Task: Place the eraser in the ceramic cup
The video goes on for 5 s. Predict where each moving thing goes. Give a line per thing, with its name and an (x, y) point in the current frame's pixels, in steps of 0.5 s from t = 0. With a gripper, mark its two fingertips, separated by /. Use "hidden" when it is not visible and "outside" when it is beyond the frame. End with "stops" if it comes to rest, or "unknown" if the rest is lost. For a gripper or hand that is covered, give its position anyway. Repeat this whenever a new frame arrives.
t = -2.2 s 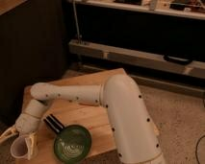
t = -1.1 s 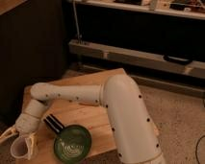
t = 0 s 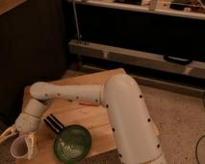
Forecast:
robot's right gripper: (25, 161)/outside (23, 146)/outside (29, 125)/outside (29, 124)/outside (34, 122)/outside (34, 122)/outside (35, 119)/outside (33, 108)/outside (47, 108)/(18, 122) (51, 113)/(25, 128) (55, 111)/(31, 126)

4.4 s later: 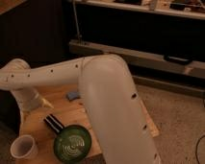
black eraser with white stripes: (54, 124) (54, 124) (54, 124) (54, 124) (54, 124) (54, 124) (54, 124) (54, 124) (54, 124) (57, 122) (59, 119)
robot's right gripper: (50, 112)/(24, 127) (55, 112)/(31, 126) (55, 111)/(32, 125) (54, 112)/(31, 124) (55, 112)/(31, 125) (64, 111)/(43, 123) (59, 110)/(39, 125) (56, 113)/(37, 128) (56, 116)/(38, 131) (57, 118)/(47, 124) (54, 115)/(52, 115)

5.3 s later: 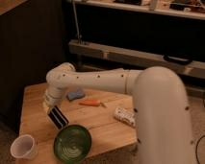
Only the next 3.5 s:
black eraser with white stripes: (58, 117) (43, 122) (28, 128) (16, 133) (15, 139) (13, 142) (13, 144) (15, 145)
robot's right gripper: (50, 112)/(48, 113) (36, 111)/(35, 112) (9, 121)/(8, 123) outside outside outside outside (1, 129)/outside

